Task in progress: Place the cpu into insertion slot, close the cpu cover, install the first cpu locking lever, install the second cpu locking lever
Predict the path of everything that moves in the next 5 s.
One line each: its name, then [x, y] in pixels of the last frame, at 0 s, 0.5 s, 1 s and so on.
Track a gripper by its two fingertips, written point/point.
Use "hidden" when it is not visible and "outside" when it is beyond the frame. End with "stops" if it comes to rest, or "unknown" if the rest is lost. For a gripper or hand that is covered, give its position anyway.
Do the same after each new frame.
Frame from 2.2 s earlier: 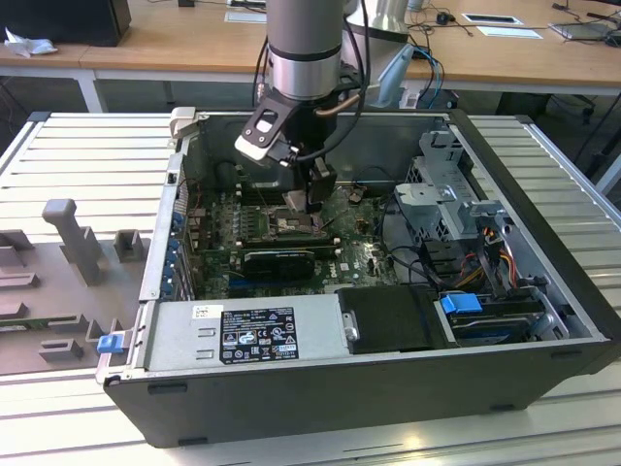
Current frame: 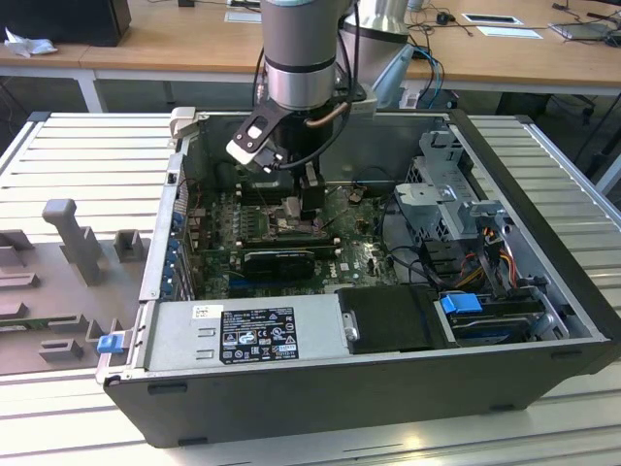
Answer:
silver CPU chip: [298, 208] [297, 209] [296, 211] [295, 212] [293, 216] stops
gripper: [307, 220]/[302, 199] [306, 224]/[301, 203] [305, 224]/[300, 204] [303, 223]/[298, 203] [299, 227]/[296, 208] [298, 229]/[296, 210] [297, 230]/[295, 210] [297, 231]/[295, 212] [297, 232]/[295, 210] [297, 230]/[295, 208] [297, 227]/[296, 214]

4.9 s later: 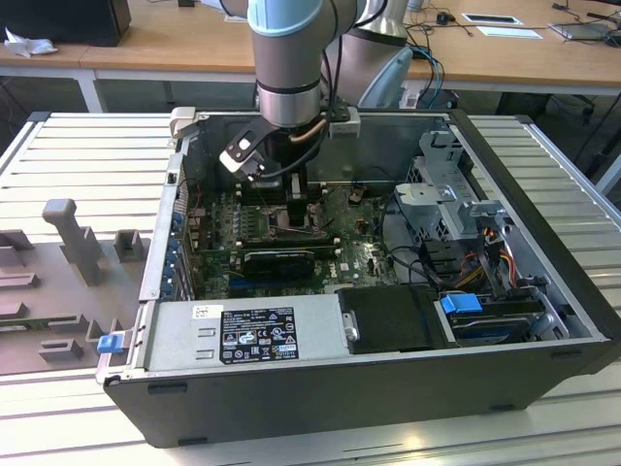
gripper: [297, 227]/[296, 214] [297, 223]/[297, 218] [297, 219]/[297, 219] [297, 218]/[297, 218] [297, 217]/[297, 217] [300, 217]/[300, 217] [300, 215]/[300, 215] stops

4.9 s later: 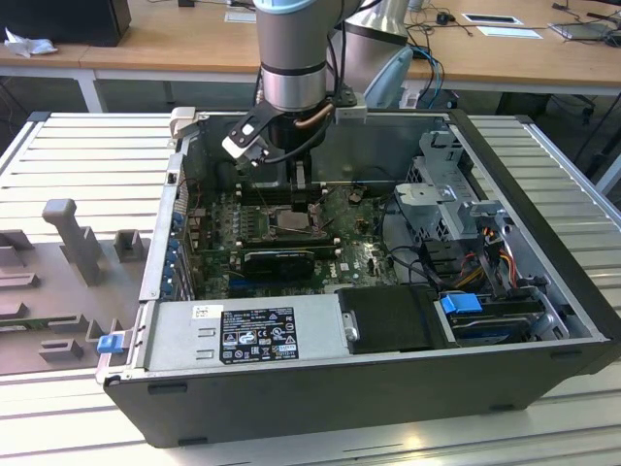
gripper: [301, 212]/[301, 212] [301, 211]/[301, 211] [302, 209]/[302, 209] [304, 206]/[304, 206] [304, 200]/[304, 200] [305, 197]/[305, 196] [308, 193]/[308, 192] [310, 190]/[310, 190] [313, 188]/[313, 188] [315, 186]/[315, 186] [321, 185]/[321, 185]

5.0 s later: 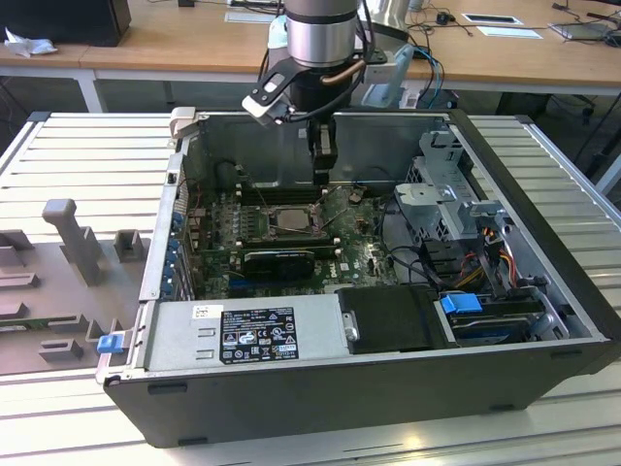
gripper: [321, 185]/[321, 185] [330, 185]/[330, 185] [337, 185]/[337, 185] [342, 185]/[342, 185] [349, 185]/[349, 185] [355, 185]/[354, 185] [360, 185]/[360, 185] [365, 185]/[365, 185] [369, 185]/[369, 185] [371, 186]/[371, 186] [369, 191]/[369, 191]

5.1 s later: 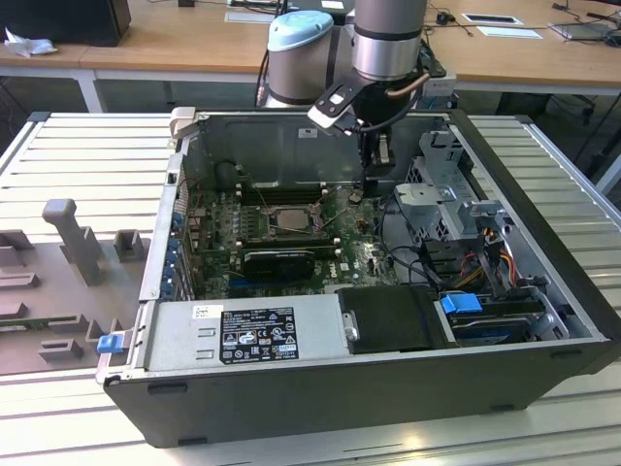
metal CPU socket cover: [331, 207] [331, 207] [331, 207] [330, 207] [327, 207] [324, 206] [320, 206] [318, 206] stops
gripper: [369, 192]/[369, 192] [367, 197]/[367, 197] [363, 203]/[363, 202] [359, 203]/[359, 203] [353, 201]/[353, 201] [348, 201]/[348, 201] [343, 201]/[343, 201] [338, 202]/[338, 201] [335, 202]/[335, 201] stops

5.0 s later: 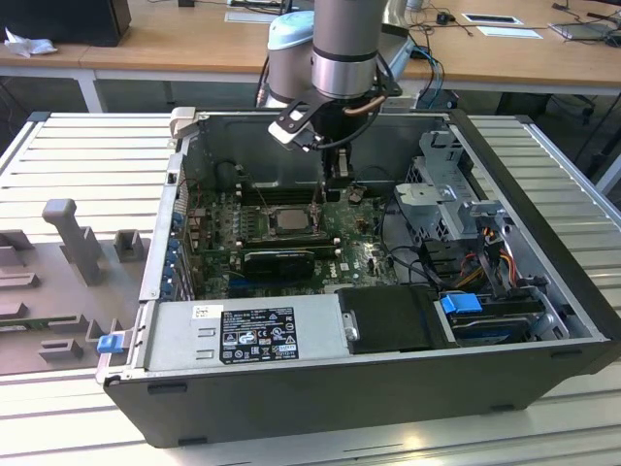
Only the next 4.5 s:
metal CPU socket cover: [314, 206] [314, 206] [312, 207] [307, 210] [302, 213] [298, 216] [293, 219] stops
gripper: [332, 202]/[332, 201] [330, 202]/[330, 201] [328, 202]/[328, 201] [325, 202]/[325, 202] [323, 202]/[322, 202] [319, 202]/[319, 202] [315, 202]/[315, 202] [305, 206]/[305, 206] [299, 208]/[299, 207] [296, 208]/[296, 207]

